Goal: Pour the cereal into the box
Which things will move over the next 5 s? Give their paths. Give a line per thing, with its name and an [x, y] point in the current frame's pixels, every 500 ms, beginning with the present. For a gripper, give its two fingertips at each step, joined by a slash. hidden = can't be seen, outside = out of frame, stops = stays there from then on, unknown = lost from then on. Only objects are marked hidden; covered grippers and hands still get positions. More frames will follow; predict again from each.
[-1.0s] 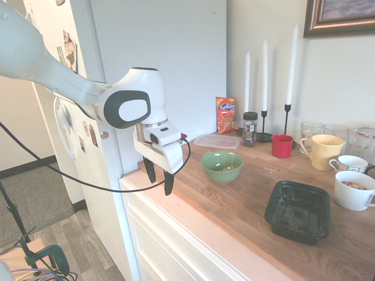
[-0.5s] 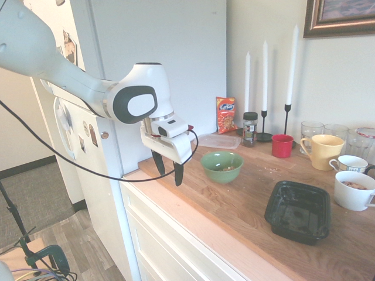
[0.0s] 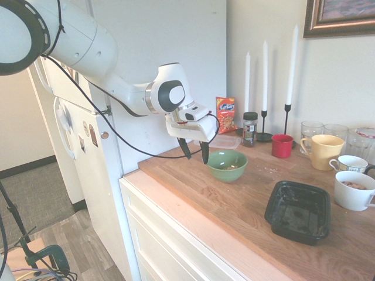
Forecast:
green bowl: [227, 166] [227, 166] [227, 166] [227, 166] [228, 166] [230, 166] [233, 162] [250, 155] [269, 161] [274, 168] [278, 175]
ring-shaped cereal: [229, 171] [229, 171] [229, 171] [229, 171] [230, 171] [231, 171] [233, 167] [248, 161] [265, 169] [270, 175] [276, 181]
gripper: [205, 162]/[189, 158] [215, 153]/[199, 152] [230, 161]/[215, 162] [231, 166]/[218, 167] [227, 168]/[220, 168] [225, 167]/[221, 167] [222, 160]/[220, 160] [242, 150]/[240, 149] [257, 154]/[255, 153] [262, 156]/[259, 154] [271, 162]/[269, 160]

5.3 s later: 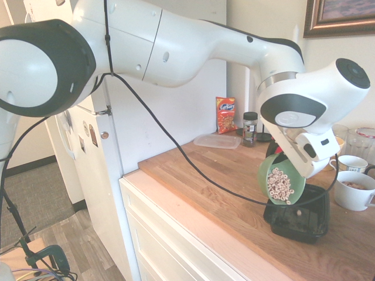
green bowl: [281, 179] [284, 176] [286, 176] [289, 175] [292, 174] [284, 156] [260, 142] [233, 144] [222, 155] [220, 159] [219, 161]
ring-shaped cereal: [279, 185] [285, 185] [291, 200] [294, 211] stops
gripper: [271, 161]/[269, 158] [275, 154]/[273, 151] [279, 156]/[278, 153] [282, 151]/[281, 148] [289, 154]/[288, 151] [281, 140]/[279, 137] [243, 133]/[241, 131] [223, 142]/[221, 142] [213, 156]/[211, 157] [214, 163]/[213, 164] [214, 163]/[213, 163]

